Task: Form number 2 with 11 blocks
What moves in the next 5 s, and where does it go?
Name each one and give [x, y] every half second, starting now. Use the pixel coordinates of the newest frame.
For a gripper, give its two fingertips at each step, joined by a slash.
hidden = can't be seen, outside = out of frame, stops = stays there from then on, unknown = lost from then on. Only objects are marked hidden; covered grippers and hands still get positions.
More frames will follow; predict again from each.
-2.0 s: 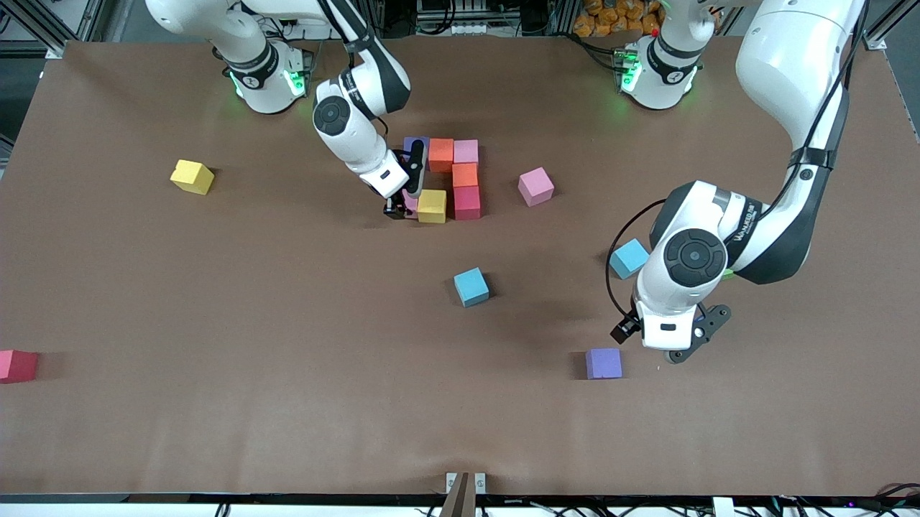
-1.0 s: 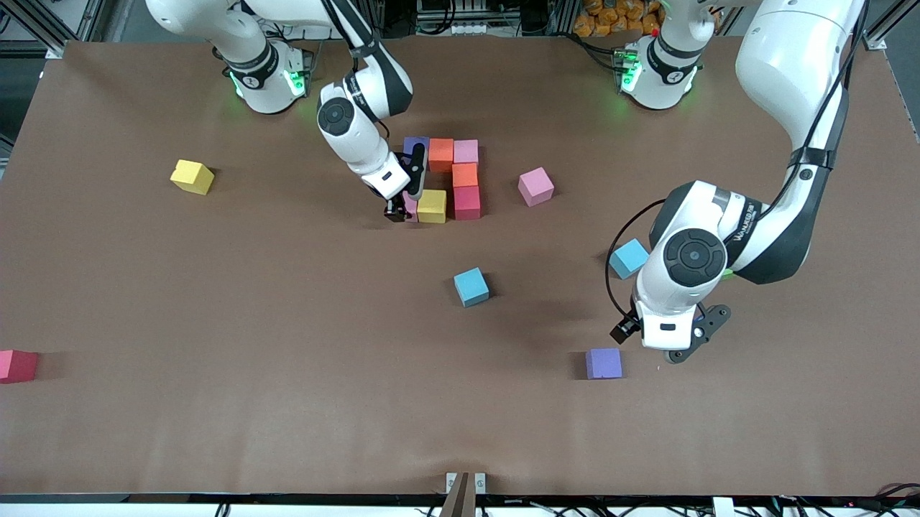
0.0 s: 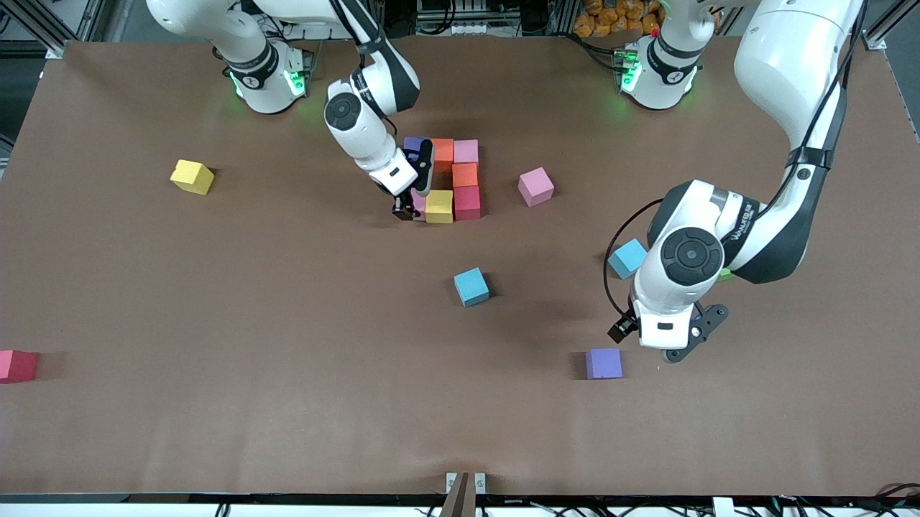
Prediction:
robot's left gripper: [622, 333]/[654, 303] [622, 333]/[654, 303] [623, 334]/[655, 304] [622, 336]/[654, 307] [620, 337]/[652, 308] [618, 340]/[649, 311] [618, 343]/[648, 314] [627, 349]/[652, 316] [629, 353]/[644, 314] [634, 365]/[637, 323] [641, 370]/[634, 328]
robot's right gripper: [417, 216]/[419, 196] [418, 218]/[421, 198] [420, 217]/[422, 198] [419, 221]/[423, 193] [419, 223]/[424, 192] [422, 220]/[426, 188] [427, 216]/[429, 183] [414, 222]/[419, 186] [399, 239]/[406, 200] [392, 257]/[411, 221] [414, 271]/[447, 250]

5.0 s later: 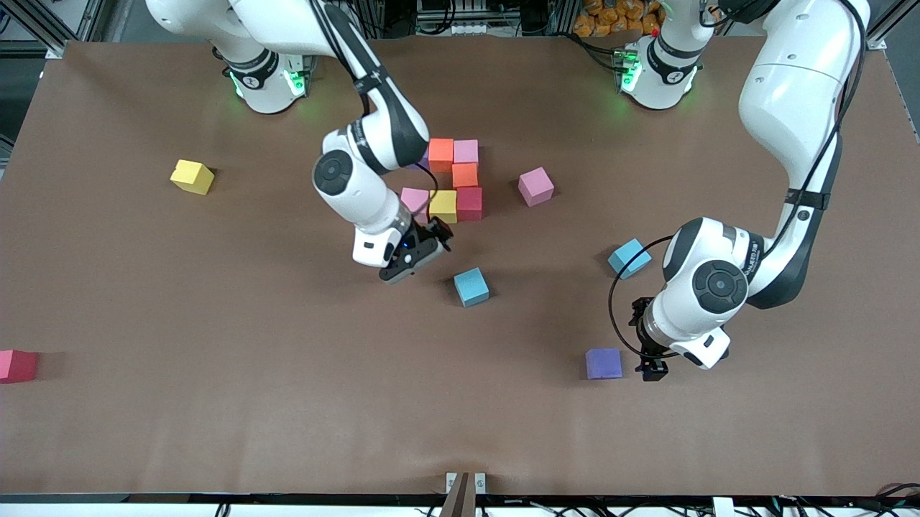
light blue block: [471, 287] [471, 287] [471, 287] [470, 287] [452, 289] [408, 286] [382, 273] [396, 256] [410, 243] [414, 235] [411, 234]
robot's left gripper: [641, 370]/[634, 328] [644, 379]/[634, 337] [644, 381]/[634, 339] [643, 381]/[632, 338] [643, 381]/[632, 338] [641, 381]/[631, 338] [632, 378]/[623, 336] [629, 378]/[625, 336] [623, 360]/[629, 320] [624, 308]/[645, 274] [615, 285]/[642, 260]
robot's right gripper: [415, 272]/[449, 251] [436, 300]/[473, 288] [455, 301]/[491, 290] [461, 301]/[486, 293] [445, 296]/[466, 291] [401, 291]/[423, 289] [370, 283]/[391, 282] [393, 262]/[414, 261] [398, 254]/[418, 253] [405, 243]/[425, 242] [402, 242]/[422, 242]

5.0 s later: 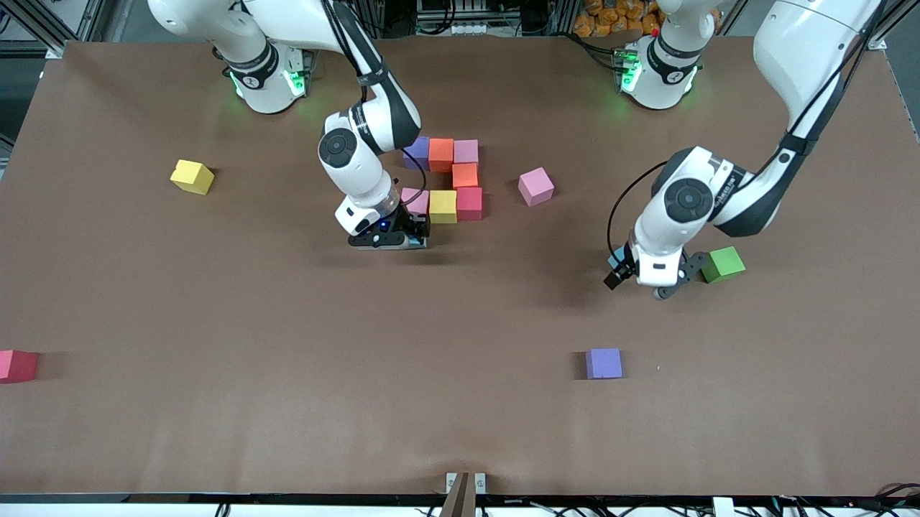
robot's left gripper: [615, 285]/[641, 259] [617, 274]/[645, 252] stops
robot's right gripper: [402, 242]/[421, 242] [399, 242]/[419, 241] [403, 241]/[422, 240] [405, 239]/[424, 238] [405, 239]/[424, 238] [404, 239]/[425, 238] [396, 239]/[431, 237] [403, 243]/[438, 240] [408, 251]/[444, 248] [412, 263]/[451, 257] [394, 283]/[434, 276]

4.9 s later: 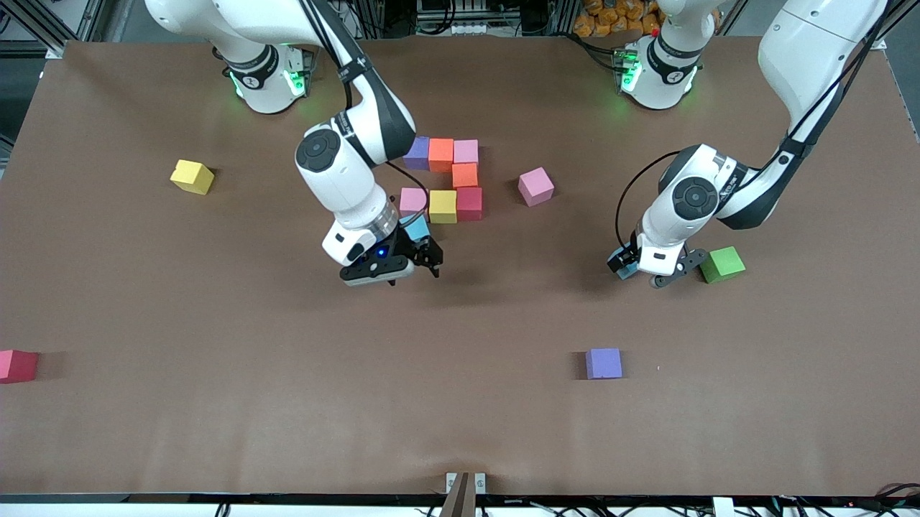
pink block: [536, 187] [536, 187] [536, 187] [536, 187] [536, 187] [536, 187] [536, 187] [536, 187] [538, 191] [532, 206] [493, 259]
robot's right gripper: [395, 283]/[435, 276] [402, 277]/[443, 268] [451, 228]/[490, 214] [483, 193]/[520, 180] [507, 190]/[543, 180] [517, 188]/[552, 177] [517, 186]/[552, 175] [519, 187]/[552, 176] [526, 189]/[547, 183] [523, 202]/[543, 198] [481, 257]/[503, 254]

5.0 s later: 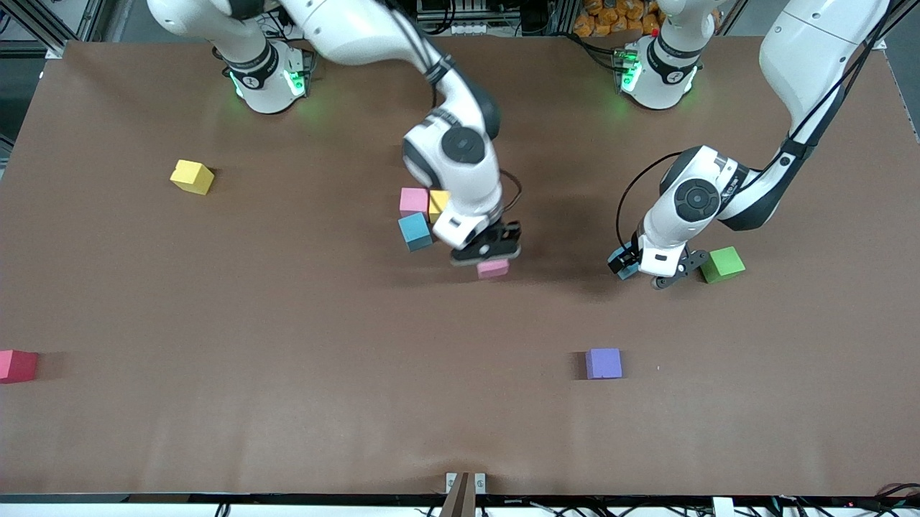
pink block: [492, 261] [455, 273] [443, 275] [424, 281] [420, 277] [418, 267] [415, 264] [413, 263] [419, 262] stops
robot's right gripper: [479, 259]/[501, 255] [447, 280]/[469, 277] [432, 277]/[453, 273] [414, 280]/[434, 276] [410, 275]/[431, 271] [409, 263]/[429, 259] [405, 259]/[425, 255] [402, 258]/[422, 254] [408, 257]/[428, 253] stops

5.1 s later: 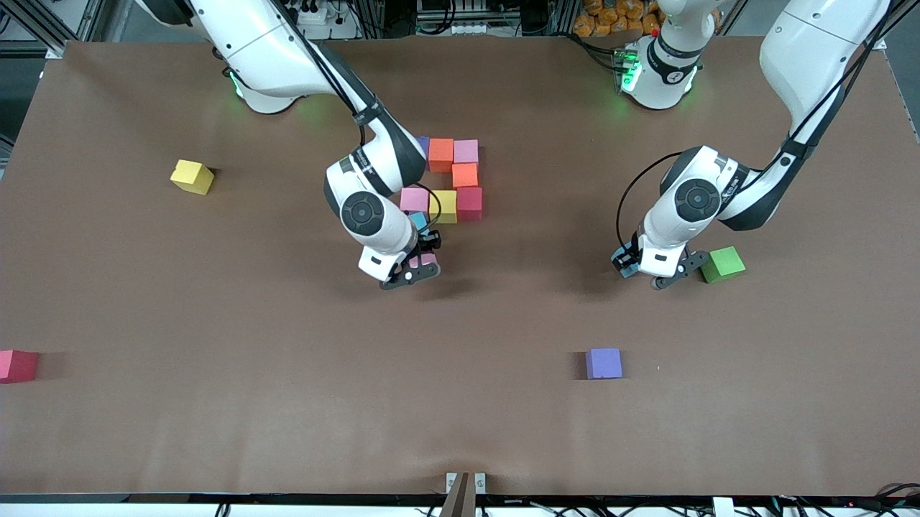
light blue block: [628, 258] [628, 258] [628, 258] [628, 258] [628, 258] [628, 258] [631, 266] [621, 267] [599, 268] [574, 272] [542, 269]
robot's left gripper: [623, 266]/[642, 254] [623, 266]/[642, 254] [623, 266]/[642, 254] [623, 266]/[642, 254] [623, 266]/[642, 254] [623, 266]/[642, 254] [626, 273]/[644, 260] [615, 276]/[633, 262] [594, 277]/[610, 260] [571, 286]/[582, 265] [539, 283]/[546, 259]
robot's right gripper: [410, 258]/[429, 251] [408, 258]/[427, 252] [408, 257]/[427, 252] [405, 254]/[425, 249] [404, 252]/[423, 247] [403, 251]/[423, 247] [403, 251]/[423, 247] [404, 251]/[423, 248] [395, 253]/[428, 247] [385, 258]/[422, 253] [350, 257]/[389, 252]

